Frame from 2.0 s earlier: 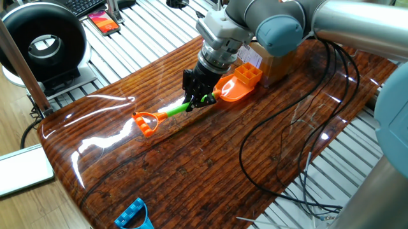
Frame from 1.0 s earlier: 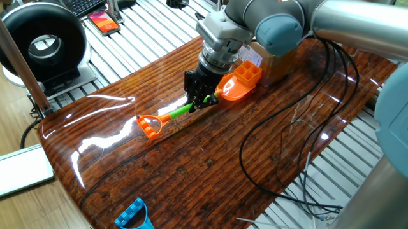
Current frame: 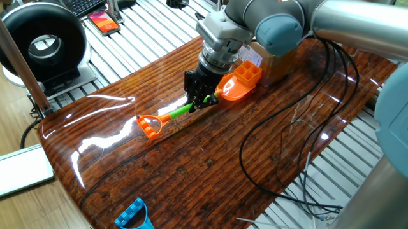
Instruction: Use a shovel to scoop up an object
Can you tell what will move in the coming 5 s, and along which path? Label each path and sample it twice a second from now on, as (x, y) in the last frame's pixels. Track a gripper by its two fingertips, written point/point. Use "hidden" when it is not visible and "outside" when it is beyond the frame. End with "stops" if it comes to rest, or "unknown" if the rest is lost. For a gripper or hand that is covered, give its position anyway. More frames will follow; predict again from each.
orange building block: (248, 74) (247, 75) (247, 75) (248, 74) (248, 74) (248, 74) (250, 73) (251, 73) (256, 69) (256, 69) (258, 83)

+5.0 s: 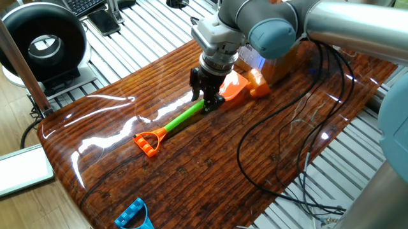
gripper: (208, 115)/(194, 97) (212, 115)/(197, 96) (217, 113)/(203, 95) (217, 112)/(203, 94) (216, 113)/(205, 96) (218, 112)/(206, 94) (218, 112)/(207, 94) (218, 112)/(207, 94) (220, 111)/(209, 93) (220, 109)/(208, 91) (214, 108)/(203, 88)

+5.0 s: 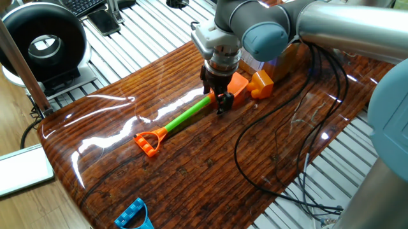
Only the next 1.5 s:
gripper: (220, 111)/(209, 93) (220, 109)/(208, 91) (214, 108)/(203, 88) (216, 102)/(204, 82)

